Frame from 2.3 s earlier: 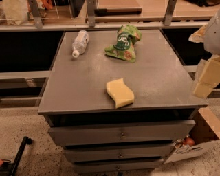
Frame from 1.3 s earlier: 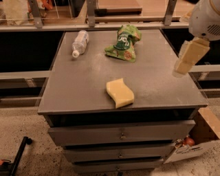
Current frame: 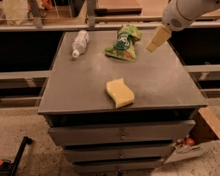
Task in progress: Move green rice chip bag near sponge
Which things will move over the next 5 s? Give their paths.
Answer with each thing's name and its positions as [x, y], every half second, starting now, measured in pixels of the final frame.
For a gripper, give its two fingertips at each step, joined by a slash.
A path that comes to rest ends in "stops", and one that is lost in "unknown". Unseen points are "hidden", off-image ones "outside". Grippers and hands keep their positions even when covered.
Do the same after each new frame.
robot gripper: [147, 52]/[148, 47] [138, 43]/[139, 40] [133, 39]/[134, 36] [128, 39]/[129, 36] [123, 42]/[124, 38] [119, 42]/[121, 39] [115, 45]/[116, 41] [112, 49]/[115, 44] [111, 52]/[116, 43] [111, 52]/[115, 45] [112, 52]/[115, 46]

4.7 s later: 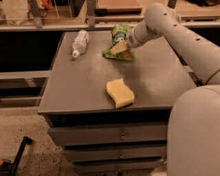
green rice chip bag: [120, 43] [123, 42] [131, 40] [136, 39] [142, 38] [144, 44] [147, 51] [149, 54] [149, 57] [145, 58] [142, 57]
robot gripper: [111, 52]/[115, 46] [115, 51]/[118, 46] [125, 49]/[128, 44] [134, 49]/[135, 42] [142, 49]/[142, 40] [147, 55]/[146, 43] [154, 62]/[150, 49] [156, 66]/[152, 51] [157, 69]/[151, 53] [154, 71]/[147, 54] [151, 69]/[144, 53]

